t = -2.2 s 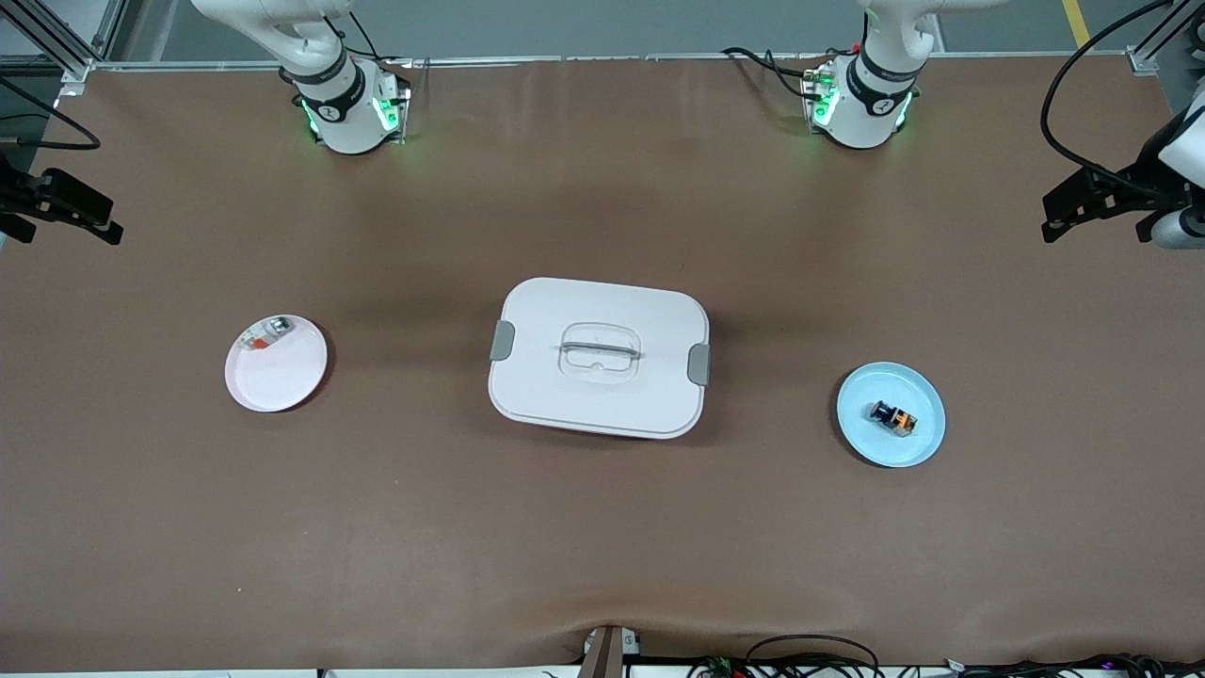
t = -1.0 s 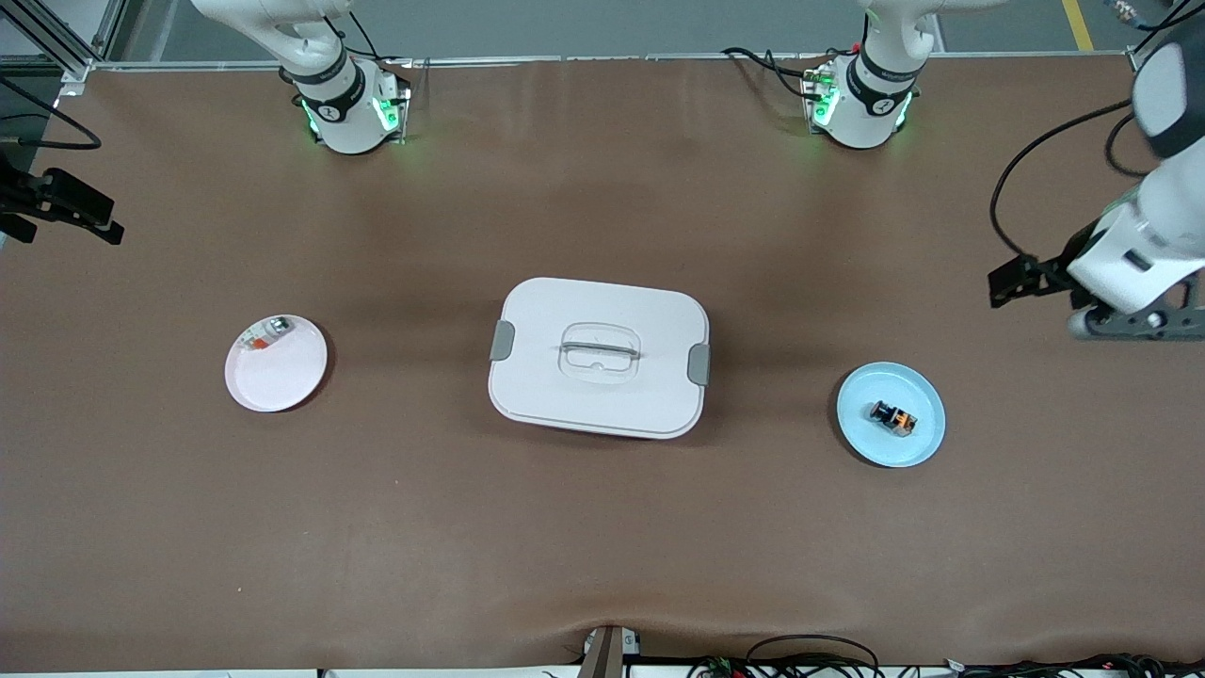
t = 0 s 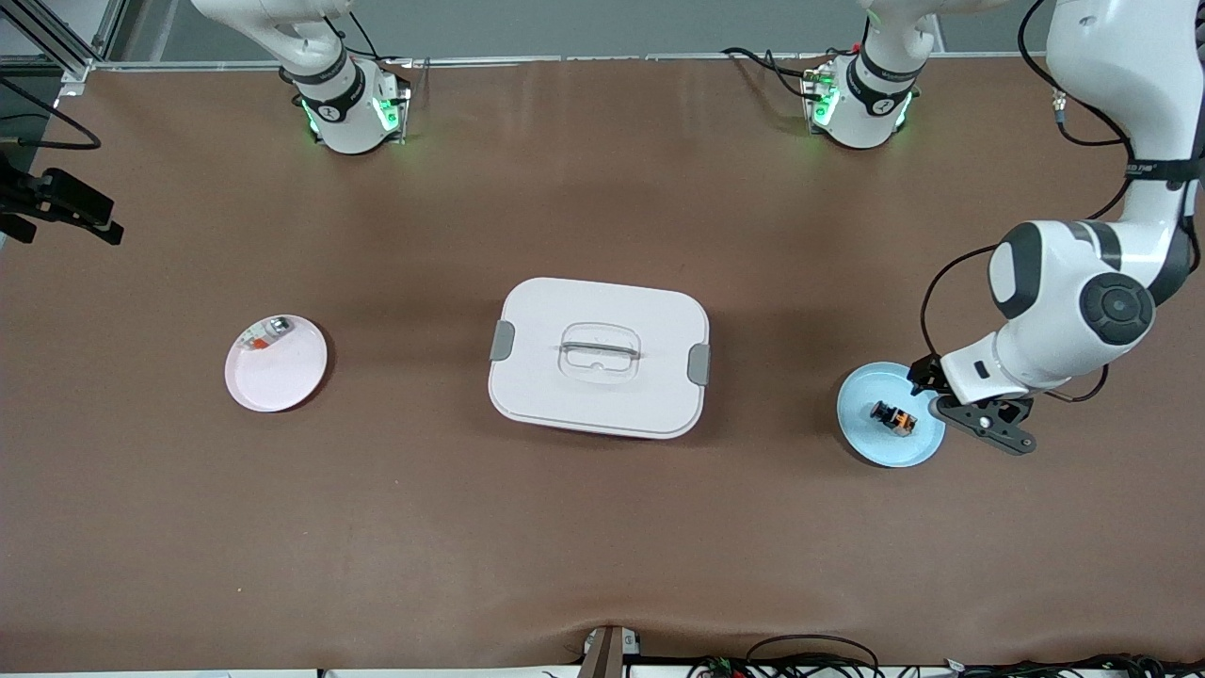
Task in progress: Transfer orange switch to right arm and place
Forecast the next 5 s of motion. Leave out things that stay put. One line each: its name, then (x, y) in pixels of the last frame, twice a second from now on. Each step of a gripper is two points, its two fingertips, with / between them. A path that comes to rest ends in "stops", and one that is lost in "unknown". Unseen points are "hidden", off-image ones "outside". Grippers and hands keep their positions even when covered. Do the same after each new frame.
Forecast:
orange and black switch: (894, 418) (894, 418) (894, 418) (894, 418) hidden hidden (872, 395) (838, 380) (771, 349) (697, 345) (623, 343)
robot's left gripper: (917, 392)/(973, 418) (896, 399)/(946, 427) (885, 404)/(933, 432) (874, 403)/(920, 430) (871, 407)/(915, 433) (872, 410)/(906, 430) (869, 403)/(905, 426) (830, 373)/(871, 392) (756, 356)/(799, 364) (679, 332)/(720, 317) (606, 348)/(636, 318)
robot's right gripper: (35, 235)/(116, 237) (34, 235)/(115, 237) (33, 235)/(114, 237) (33, 235)/(114, 237) (33, 235)/(114, 237) (33, 235)/(114, 237) (31, 234)/(113, 236) (34, 235)/(117, 236) (89, 233)/(178, 225) (205, 210)/(288, 195) (338, 197)/(404, 188)

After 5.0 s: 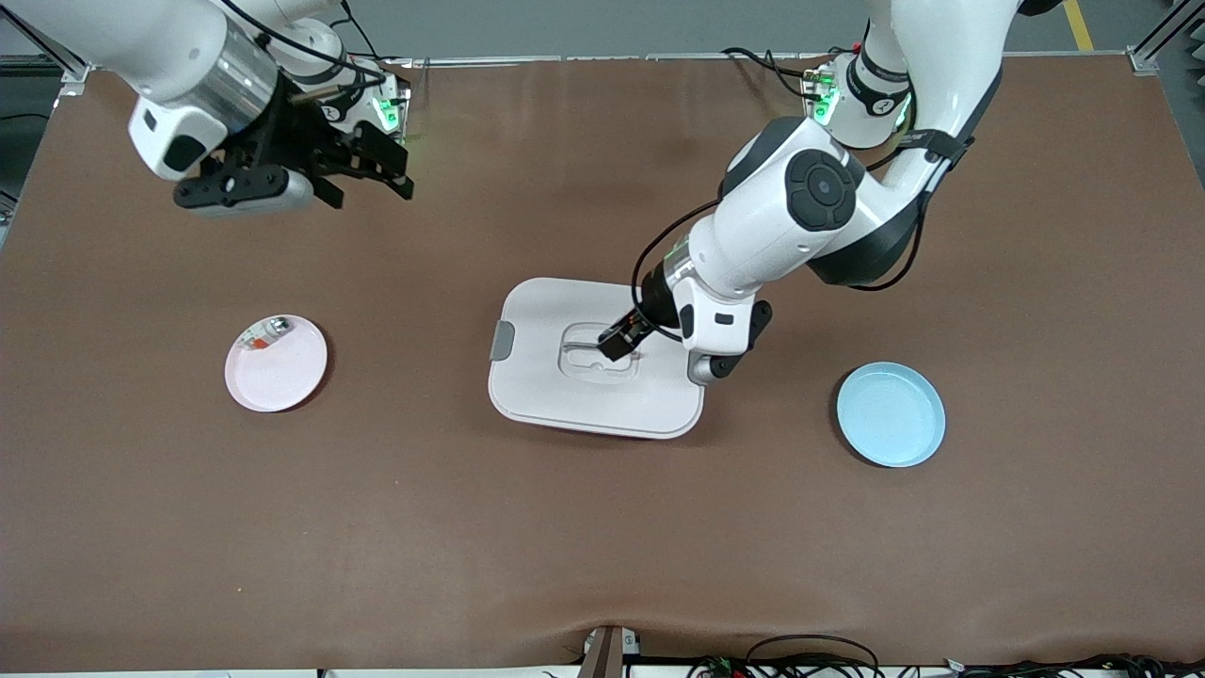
orange and black switch: (616, 343) (591, 328) (566, 314) (546, 305) (543, 308) (542, 309) (541, 310) (539, 311) (537, 312) (513, 290) (425, 259)
robot's left gripper: (601, 348)/(630, 318) (560, 344)/(578, 305) (536, 330)/(551, 289) (528, 324)/(544, 283) (525, 322)/(541, 281) (526, 323)/(542, 282) (527, 325)/(542, 284) (527, 325)/(543, 284) (525, 335)/(549, 281) (578, 385)/(597, 329) (676, 416)/(709, 368)
robot's right gripper: (347, 203)/(411, 194) (430, 229)/(477, 222) (491, 243)/(530, 237) (499, 279)/(536, 276) (513, 294)/(550, 293) (524, 290)/(562, 289) (544, 293)/(560, 293) (544, 293)/(560, 293) (546, 292)/(562, 292) (539, 265)/(556, 263) (423, 232)/(447, 222)

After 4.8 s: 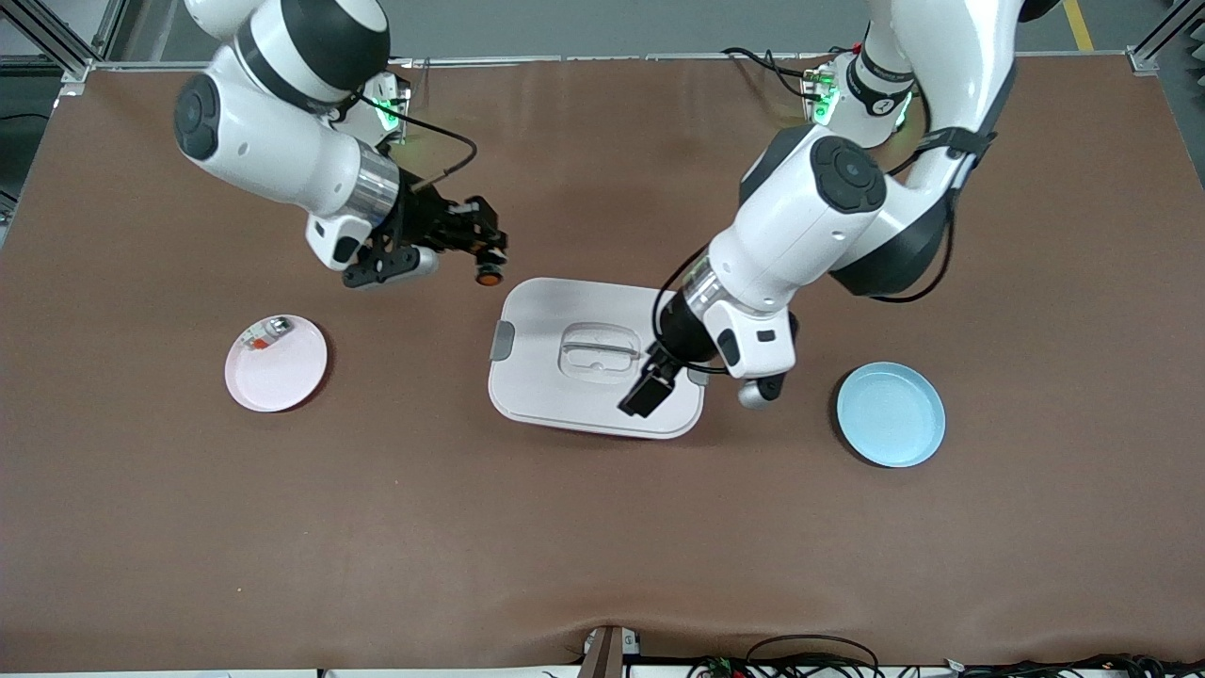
orange and black switch: (489, 266) (355, 252) (244, 280) (224, 321) (229, 352) (255, 357) (276, 362) stops
robot's left gripper: (622, 407)/(647, 356) (751, 428)/(789, 382) (904, 433)/(957, 398) (975, 399)/(1043, 375) (1053, 324)/(1134, 306) (1066, 261)/(1153, 249) (1064, 242)/(1150, 235) (1042, 241)/(1126, 238) (1023, 241)/(1107, 239) (1018, 251)/(1102, 250) (1015, 261)/(1097, 261)
robot's right gripper: (485, 249)/(507, 243) (335, 245)/(359, 229) (208, 284)/(228, 260) (198, 337)/(212, 314) (207, 371)/(217, 348) (241, 378)/(249, 357) (259, 377)/(266, 357) (266, 379)/(272, 359) (264, 382)/(273, 356) (253, 386)/(270, 341) (222, 376)/(263, 341)

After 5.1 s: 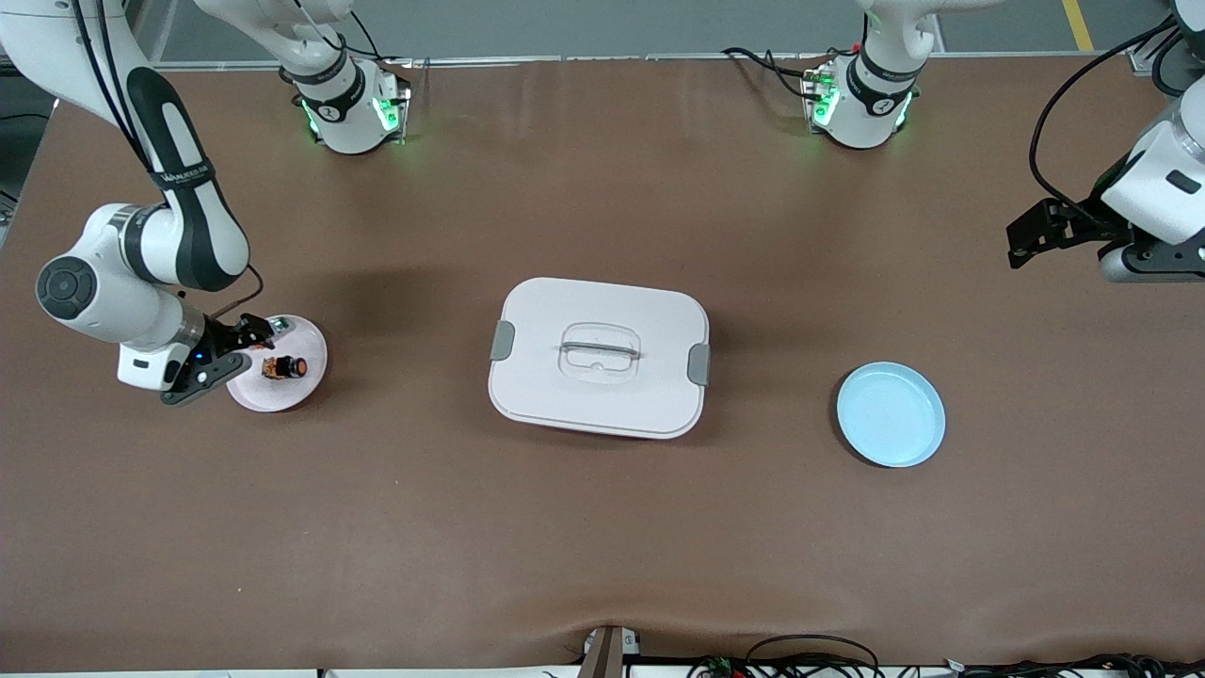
robot's right gripper: (220, 372)/(265, 344) (219, 360)/(269, 363) (202, 352)/(255, 356) (162, 329)/(221, 332) (122, 272)/(187, 275) (67, 216)/(140, 220) (45, 213)/(123, 216) stops

